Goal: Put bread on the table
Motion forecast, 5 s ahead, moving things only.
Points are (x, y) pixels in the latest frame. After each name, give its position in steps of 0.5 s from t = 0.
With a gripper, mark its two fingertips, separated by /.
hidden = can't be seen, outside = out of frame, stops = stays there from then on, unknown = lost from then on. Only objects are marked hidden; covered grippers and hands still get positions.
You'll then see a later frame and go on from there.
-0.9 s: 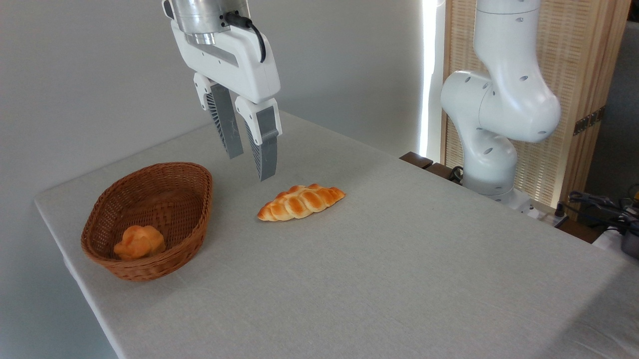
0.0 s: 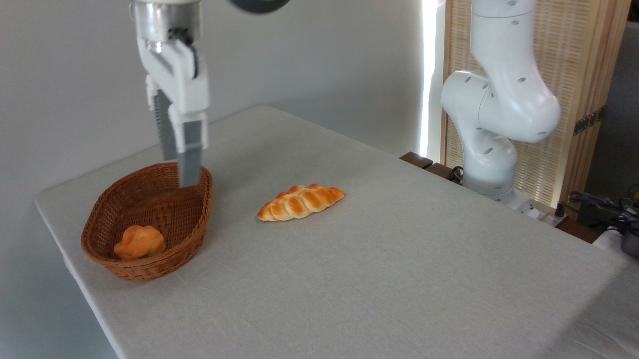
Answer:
round orange bread roll: (140, 244) (140, 244) (139, 244) (138, 244) (134, 232) (157, 208) (217, 204) (259, 227) (293, 246) stops
robot gripper: (171, 160)/(189, 185) (155, 189)/(158, 217) (145, 215)/(140, 241) (145, 228)/(141, 245) (139, 220)/(137, 229) (159, 194)/(158, 202) (208, 185)/(207, 197) (235, 197)/(229, 220) (255, 201)/(248, 232) (252, 178)/(260, 204) (263, 179)/(296, 205)

